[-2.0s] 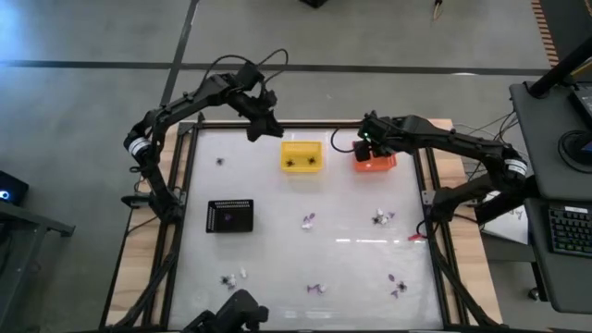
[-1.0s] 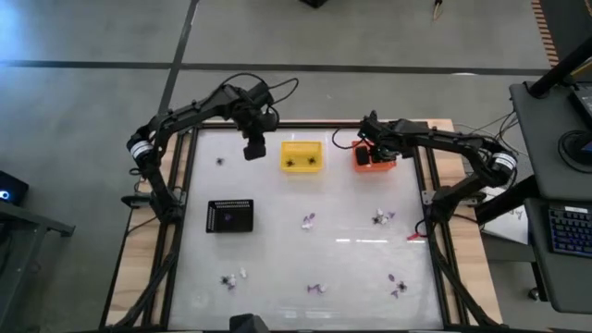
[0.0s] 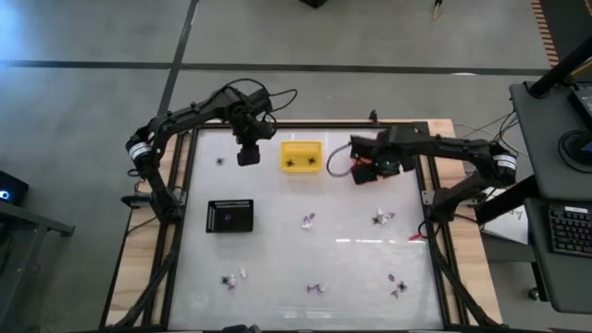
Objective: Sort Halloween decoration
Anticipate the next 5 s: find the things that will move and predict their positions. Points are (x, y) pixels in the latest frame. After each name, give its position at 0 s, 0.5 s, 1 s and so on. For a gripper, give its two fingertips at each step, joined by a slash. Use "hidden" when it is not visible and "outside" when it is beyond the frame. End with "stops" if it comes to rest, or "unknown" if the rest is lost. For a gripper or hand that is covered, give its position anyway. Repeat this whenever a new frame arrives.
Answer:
robot's right gripper: (373, 177)/(382, 175) (373, 206)/(382, 204) (385, 240)/(395, 239) (395, 272)/(404, 271) (401, 287)/(410, 285) (400, 288)/(408, 286) (401, 288)/(403, 288) (406, 289)/(407, 289) (405, 285)/(406, 285) (403, 291)/(408, 289) (404, 294)/(412, 292)

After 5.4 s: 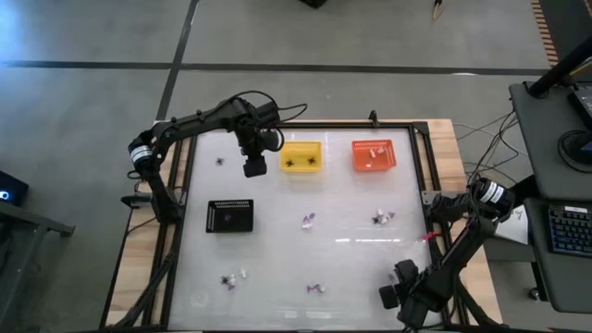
robot's left gripper: (260, 164)/(260, 169) (259, 165)/(259, 169) (259, 165)/(259, 169) (255, 161)/(256, 166) (255, 160)/(255, 164) (255, 160)/(255, 164) (255, 160)/(255, 164) (255, 160)/(255, 164) (252, 161)/(252, 166) (247, 154)/(247, 158) (241, 148)/(242, 152)
robot's right gripper: (403, 293)/(408, 292) (406, 296)/(407, 296) (407, 288)/(407, 288) (378, 265)/(378, 265) (388, 284)/(390, 283) (389, 286)/(399, 285) (390, 287)/(397, 286) (394, 289)/(394, 288) (381, 287)/(381, 287) (360, 261)/(360, 261) (340, 208)/(340, 208)

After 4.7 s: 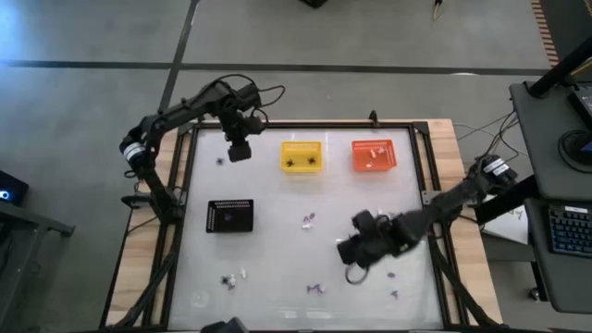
robot's left gripper: (243, 152)/(244, 156) (240, 148)/(241, 152) (247, 143)/(247, 147) (250, 139)/(251, 143) (253, 136)/(254, 141) (249, 141)/(250, 145) (245, 161)/(246, 165) (240, 181)/(241, 185) (230, 213)/(232, 218) (234, 243)/(236, 247) (240, 263)/(245, 266)
robot's right gripper: (350, 241)/(350, 241) (330, 191)/(330, 191) (316, 159)/(316, 159) (312, 155)/(312, 155) (306, 146)/(308, 145) (309, 155)/(314, 154) (326, 187)/(330, 183) (340, 208)/(342, 204) (340, 217)/(342, 211) (341, 224)/(344, 217) (339, 228)/(341, 221)

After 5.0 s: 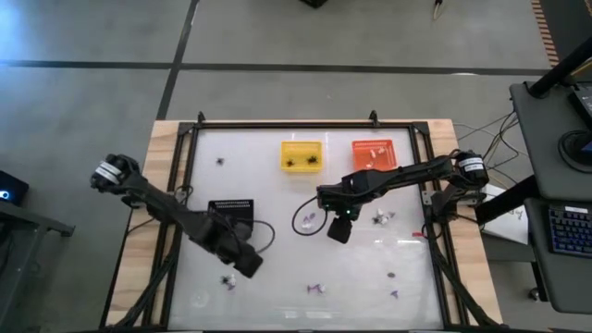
robot's left gripper: (240, 263)/(245, 266) (242, 268)/(247, 270) (238, 268)/(243, 270) (242, 272)/(247, 273) (238, 276)/(244, 277) (248, 276)/(249, 276) (273, 270)/(273, 270) (295, 240)/(295, 240) (303, 201)/(303, 201) (309, 172)/(309, 172) (320, 151)/(320, 151)
robot's right gripper: (339, 228)/(341, 221) (337, 235)/(340, 227) (335, 239)/(337, 232) (336, 241)/(338, 234) (337, 244)/(339, 236) (330, 244)/(332, 237) (323, 226)/(326, 219) (333, 200)/(337, 193) (340, 173)/(346, 168) (342, 157)/(350, 154) (343, 141)/(351, 140)

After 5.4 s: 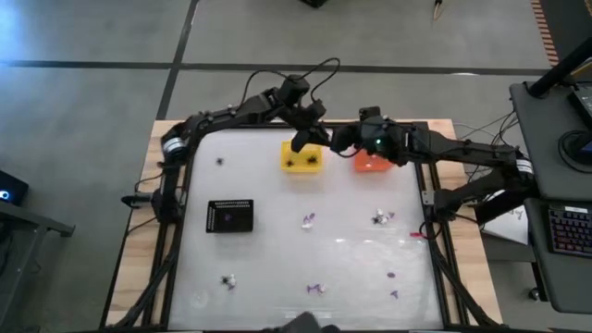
robot's left gripper: (333, 144)/(332, 144) (332, 142)/(332, 143) (335, 138)/(335, 138) (339, 132)/(339, 133) stops

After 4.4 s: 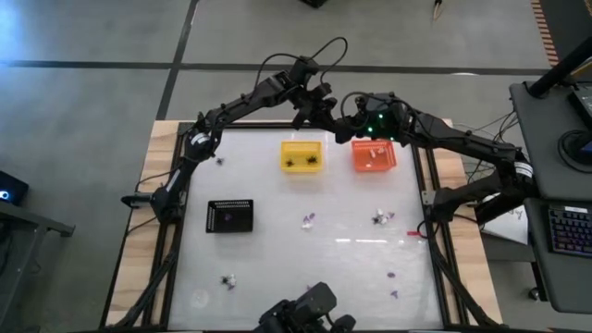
robot's left gripper: (337, 132)/(337, 132) (338, 131)/(337, 131) (339, 130)/(338, 131) (340, 128)/(336, 130) (339, 124)/(337, 126) (329, 129)/(327, 131) (299, 150)/(298, 152) (288, 147)/(288, 150) (284, 144)/(285, 147) (267, 134)/(268, 137) (242, 150)/(243, 154)
robot's right gripper: (333, 121)/(337, 120) (332, 122)/(333, 122) (333, 123)/(333, 123) (340, 125)/(340, 125) (362, 130)/(362, 130) (385, 147)/(386, 147) (381, 152)/(381, 152) (381, 147)/(381, 147) (372, 150)/(377, 149) (361, 152)/(366, 151) (349, 171)/(353, 169)

